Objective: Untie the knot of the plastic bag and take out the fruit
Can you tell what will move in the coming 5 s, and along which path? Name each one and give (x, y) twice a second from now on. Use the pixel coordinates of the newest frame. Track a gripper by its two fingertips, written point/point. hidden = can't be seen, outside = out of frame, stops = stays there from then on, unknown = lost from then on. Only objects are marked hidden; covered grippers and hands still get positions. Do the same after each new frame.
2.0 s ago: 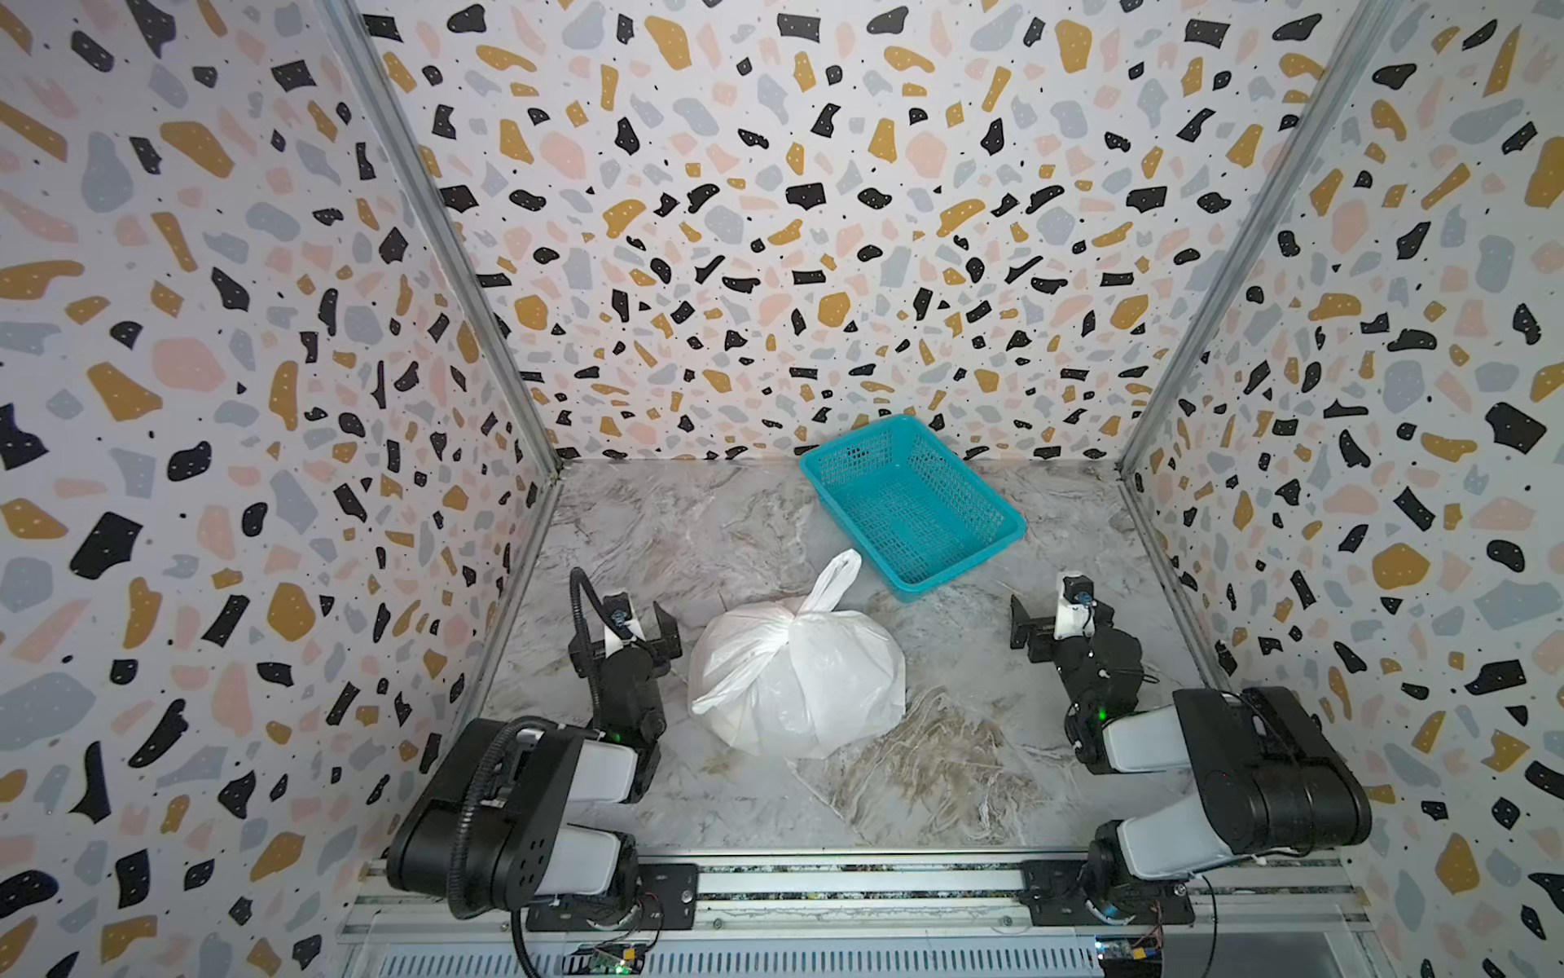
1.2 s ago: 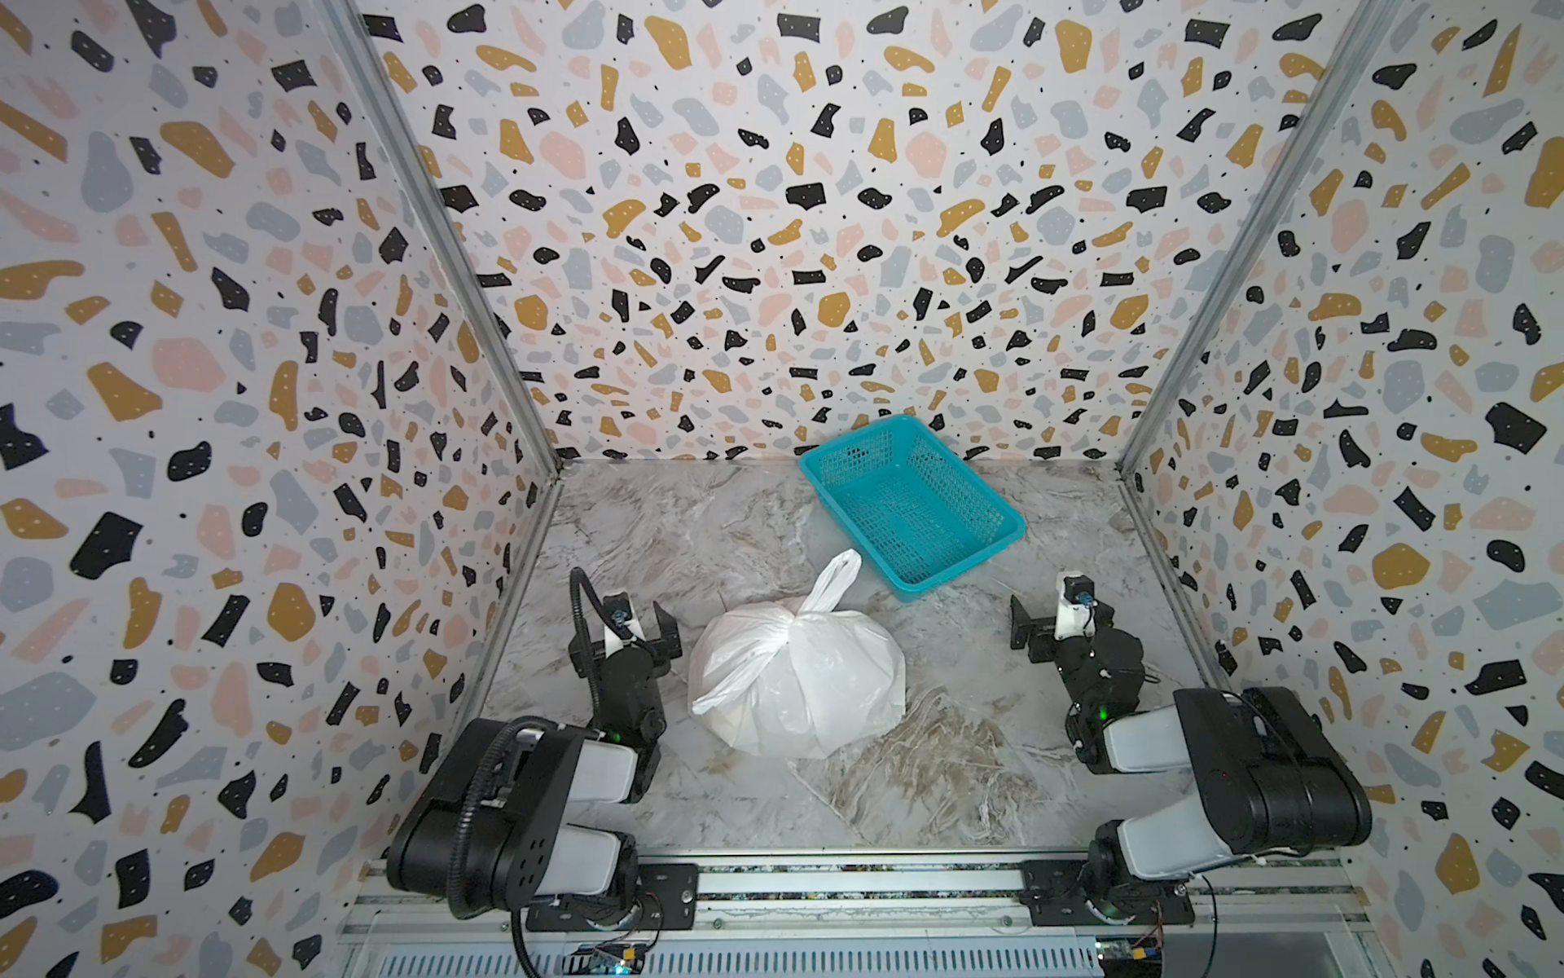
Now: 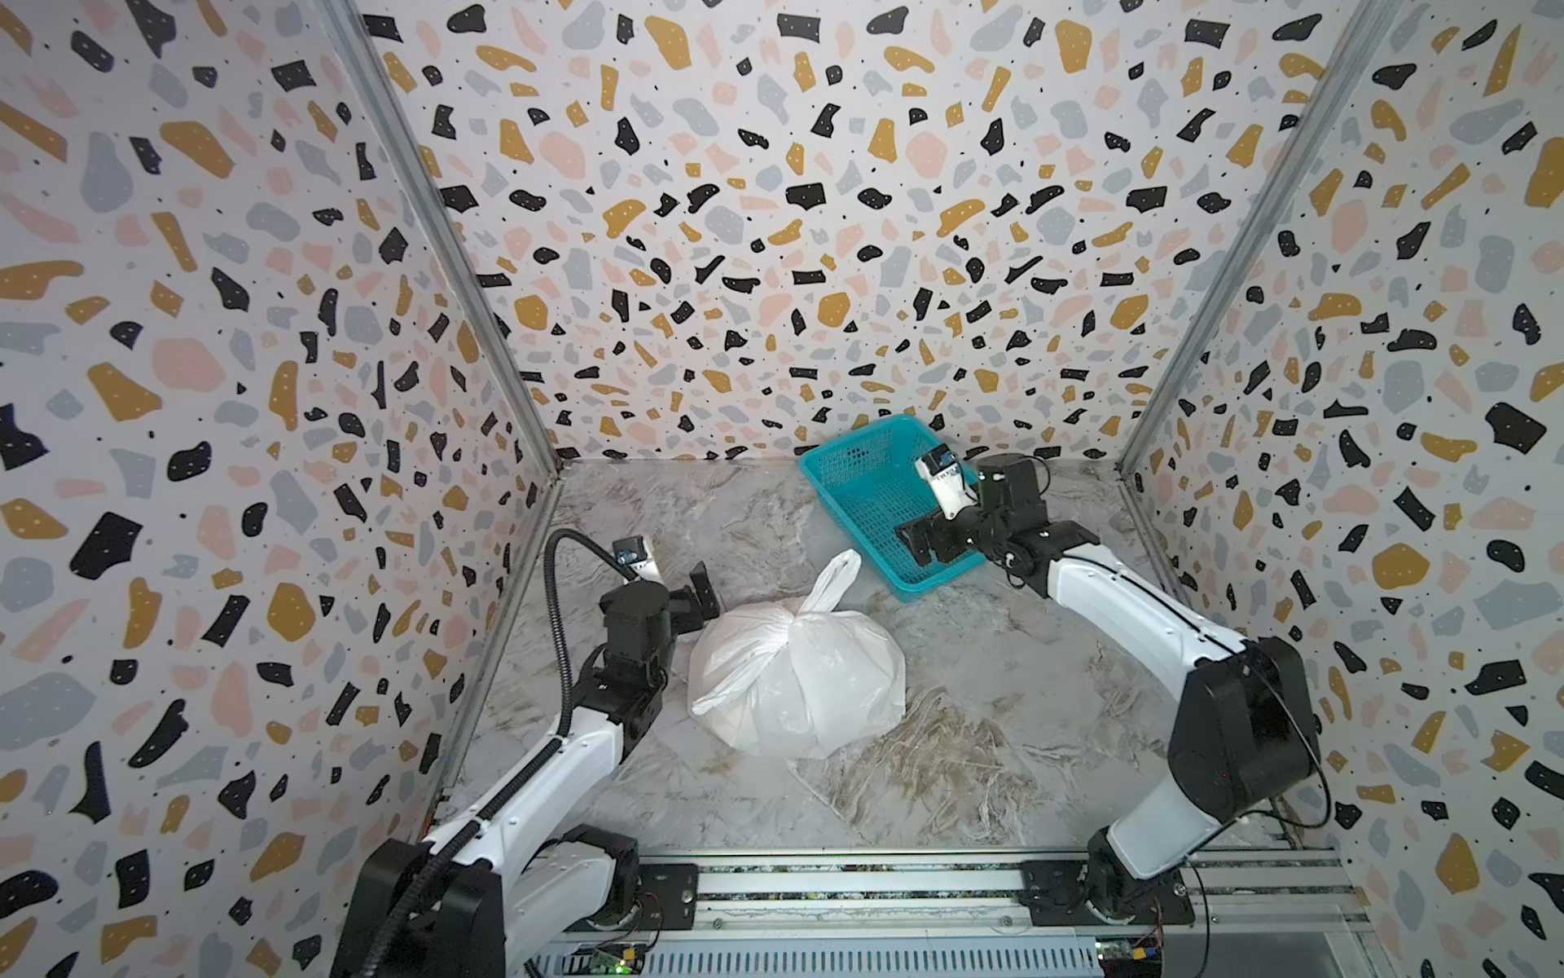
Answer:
teal plastic basket: (909, 501) (909, 501) (914, 499) (985, 501) (1034, 503) stops
white plastic bag: (799, 672) (799, 672) (799, 672) (799, 672) (799, 672) (799, 672) (798, 672) (797, 670) (826, 641) (844, 636) (851, 644)
left gripper: (640, 579)/(704, 570) (670, 587)/(716, 575) (675, 589)/(721, 577) (676, 589)/(723, 579) (679, 591)/(725, 579) (675, 595)/(720, 584) (672, 599)/(715, 589) (672, 604)/(714, 596) (691, 587)/(731, 579) (729, 588)/(763, 588) (775, 599)/(801, 612)
right gripper: (897, 533)/(931, 516) (868, 557)/(892, 538) (870, 553)/(877, 545) (928, 542)/(935, 537) (965, 538)/(972, 533) (897, 565)/(920, 578) (839, 597)/(867, 617) (815, 629)/(828, 639) (841, 617)/(852, 625) (866, 625)/(875, 632) (886, 637)/(894, 645)

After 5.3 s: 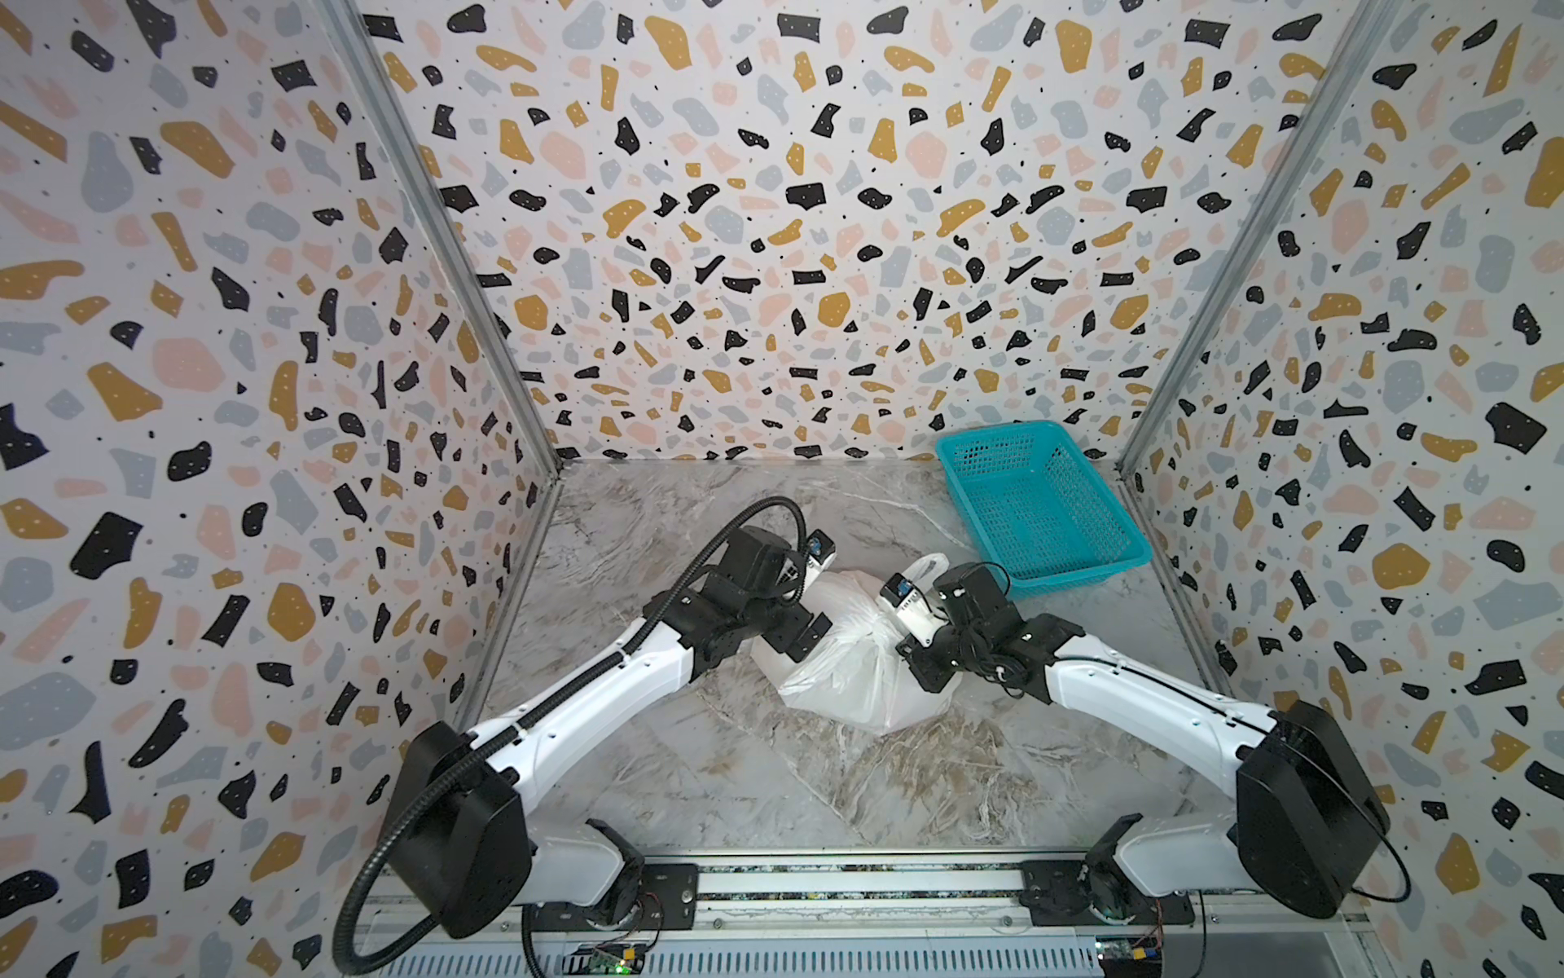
white plastic bag: (855, 650) (855, 652) (857, 655) (854, 649) (859, 641) (866, 637) (864, 634) (880, 622) (892, 626) stops
left gripper: (806, 606)/(826, 628) (823, 613)/(841, 637) (837, 616)/(843, 628) (823, 616)/(828, 626) (788, 616)/(792, 626) (776, 612)/(780, 622) (779, 609)/(785, 619) (772, 603)/(777, 613) (801, 601)/(814, 619) (854, 606)/(872, 631) (883, 606)/(894, 622)
right gripper: (899, 645)/(907, 653) (899, 648)/(907, 655) (895, 648)/(902, 655) (901, 630)/(908, 637) (938, 617)/(944, 625) (927, 609)/(946, 632) (908, 584)/(923, 600) (952, 557)/(958, 567) (963, 562)/(968, 570) (951, 568)/(956, 575) (946, 570)/(951, 577)

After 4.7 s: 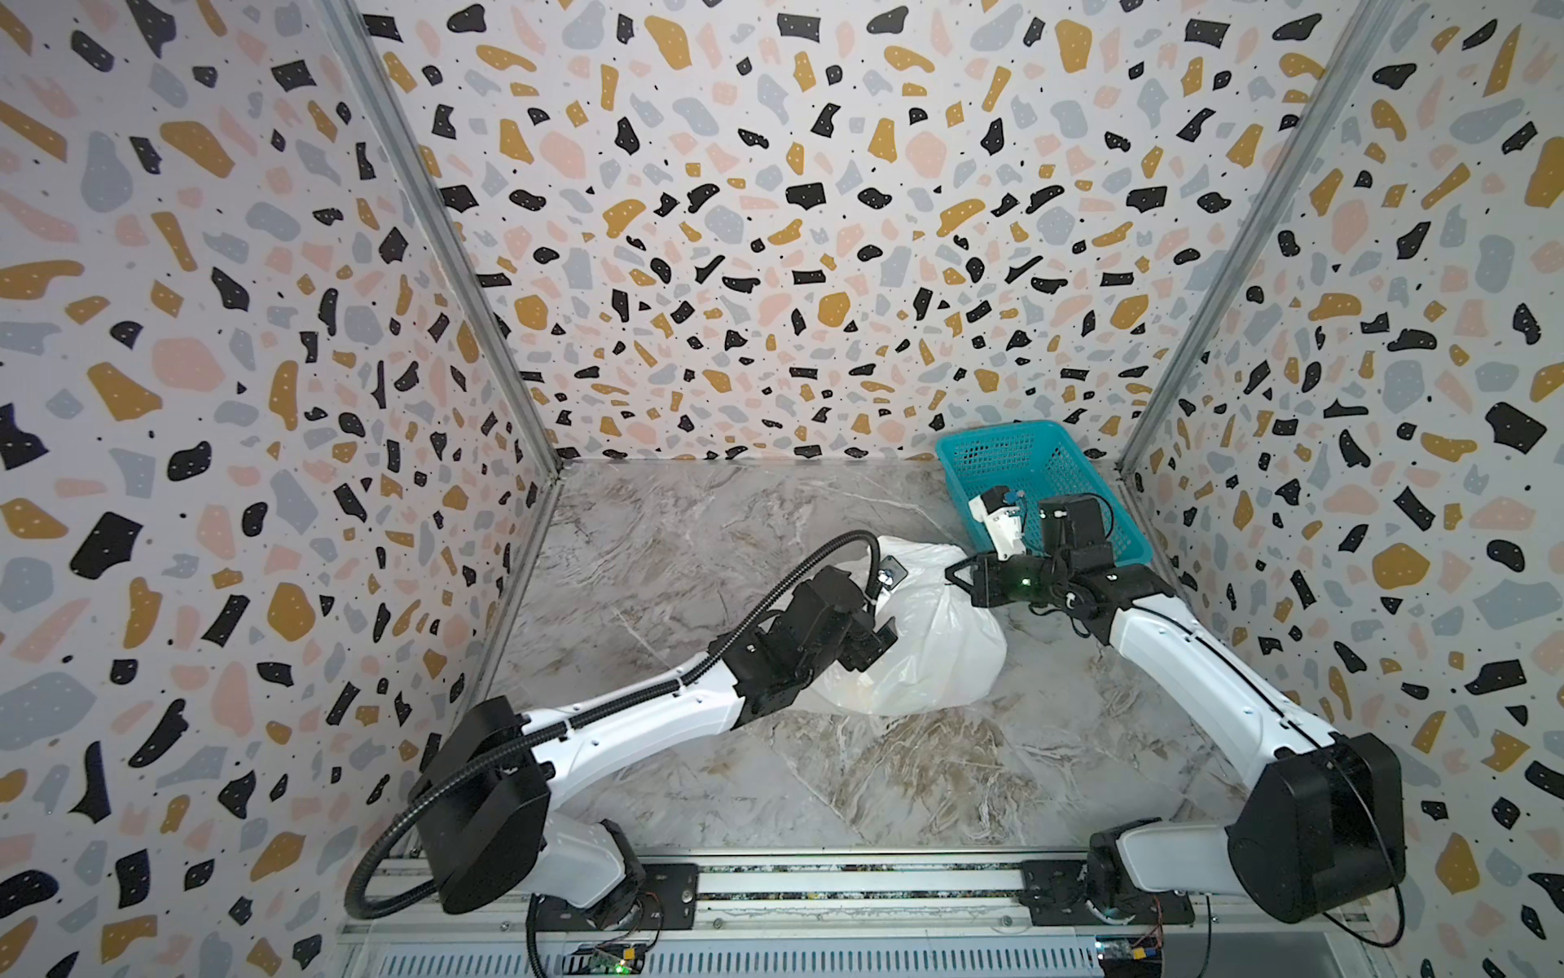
white plastic bag: (899, 633) (899, 633) (897, 636) (883, 653) (881, 655) (881, 655) (880, 661) (883, 657) (890, 640) (898, 621) (897, 618)
left gripper: (877, 609)/(897, 636) (887, 604)/(892, 614) (845, 604)/(850, 614) (809, 611)/(814, 621) (800, 613)/(805, 623) (811, 603)/(816, 613) (815, 607)/(820, 617) (806, 607)/(811, 617) (793, 606)/(805, 619) (790, 611)/(821, 632) (811, 588)/(847, 601)
right gripper: (946, 570)/(951, 577) (946, 570)/(951, 577) (960, 575)/(965, 582) (958, 605)/(965, 614) (956, 586)/(972, 606) (933, 552)/(957, 580) (888, 574)/(907, 593) (875, 539)/(886, 550) (892, 511)/(899, 519) (903, 500)/(910, 508) (900, 502)/(908, 509)

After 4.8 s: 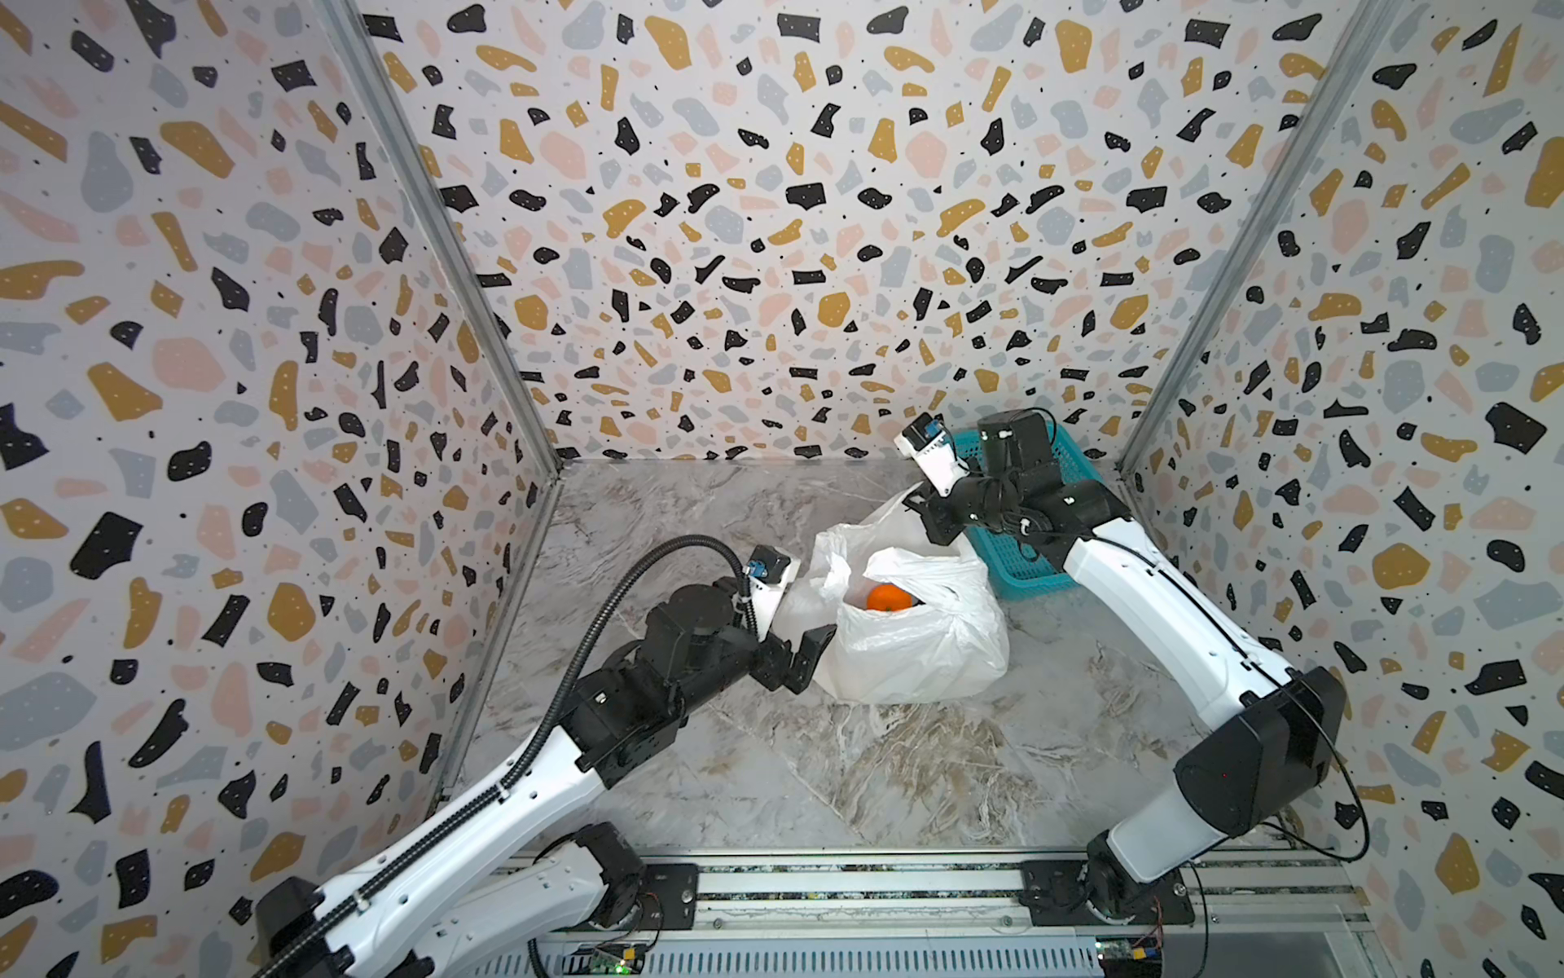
white plastic bag: (899, 619) (894, 616) (894, 614) (885, 609) (880, 610) (880, 619) (870, 648) (869, 652) (871, 651) (876, 653) (884, 651)
left gripper: (797, 609)/(836, 628) (833, 557)/(863, 560) (823, 581)/(833, 588) (804, 584)/(812, 592) (800, 595)/(807, 602) (799, 611)/(806, 619) (789, 647)/(796, 654) (813, 630)/(831, 636) (817, 625)/(835, 631) (797, 653)/(806, 660) (802, 682)/(810, 688)
right gripper: (904, 499)/(911, 506) (894, 506)/(902, 513) (901, 506)/(908, 513) (893, 515)/(911, 536) (886, 530)/(915, 559) (837, 591)/(869, 611) (876, 636)/(888, 667) (888, 643)/(895, 677) (886, 642)/(894, 677) (872, 645)/(885, 676) (898, 633)/(908, 660)

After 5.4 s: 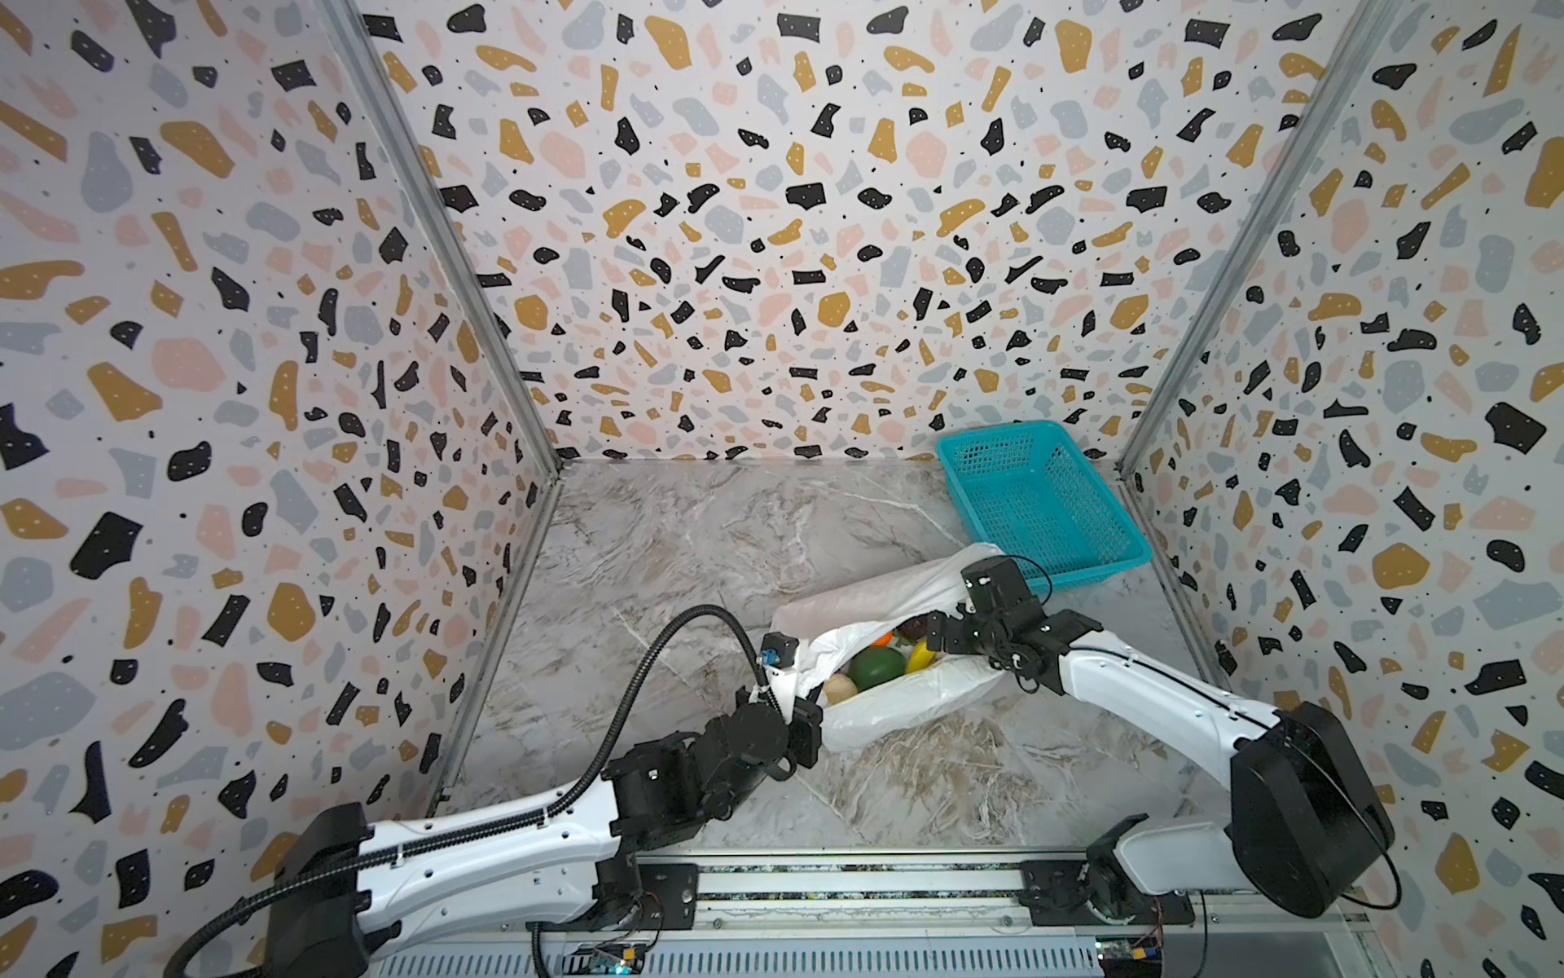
white plastic bag: (889, 650) (893, 674) (896, 697) (886, 695) (883, 671) (880, 655) (880, 659) (886, 672) stops
yellow banana: (921, 655) (908, 681) (895, 706) hidden (899, 693) (904, 676) stops
left gripper: (804, 702)/(814, 707) (806, 709)/(816, 714) (808, 717)/(818, 722) (799, 720)/(809, 725) (802, 718)/(811, 723) (812, 724)/(821, 729) (817, 733)/(827, 738) (820, 738)/(830, 742) stops
right gripper: (926, 621)/(931, 648) (902, 683)/(912, 715) (877, 746)/(893, 781) (841, 701)/(862, 736) (834, 632)/(849, 667) (866, 626)/(878, 657) (883, 636)/(895, 669) (893, 677)/(903, 712) (902, 671)/(911, 707) (909, 654)/(916, 690) (910, 659)/(918, 698)

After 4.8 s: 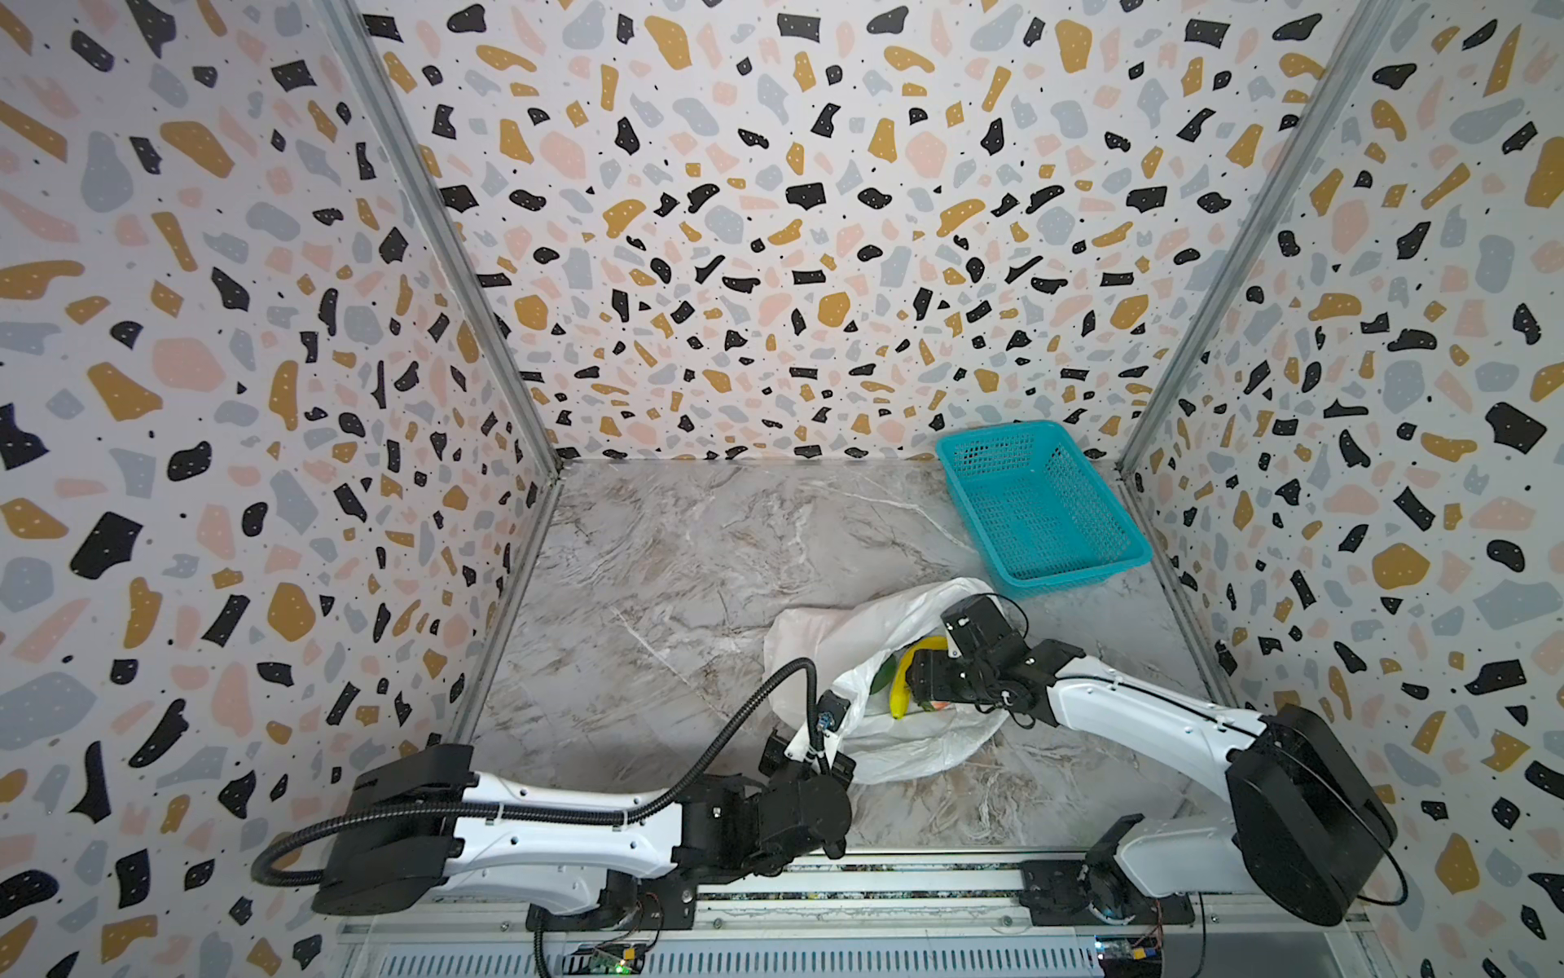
red-yellow round fruit: (938, 689) (938, 689) (938, 689) (938, 689) (933, 691) (929, 678) (966, 586) (1026, 517) (1026, 525) stops
right gripper: (911, 660)/(919, 699) (907, 658)/(916, 697) (907, 663)/(916, 702) (915, 670)/(922, 707) (916, 675)/(923, 709) (910, 670)/(926, 700) (952, 590)/(969, 616) (1014, 504)/(1022, 535) (1014, 506)/(1015, 535) (997, 523)/(1004, 557) (960, 564)/(983, 598)

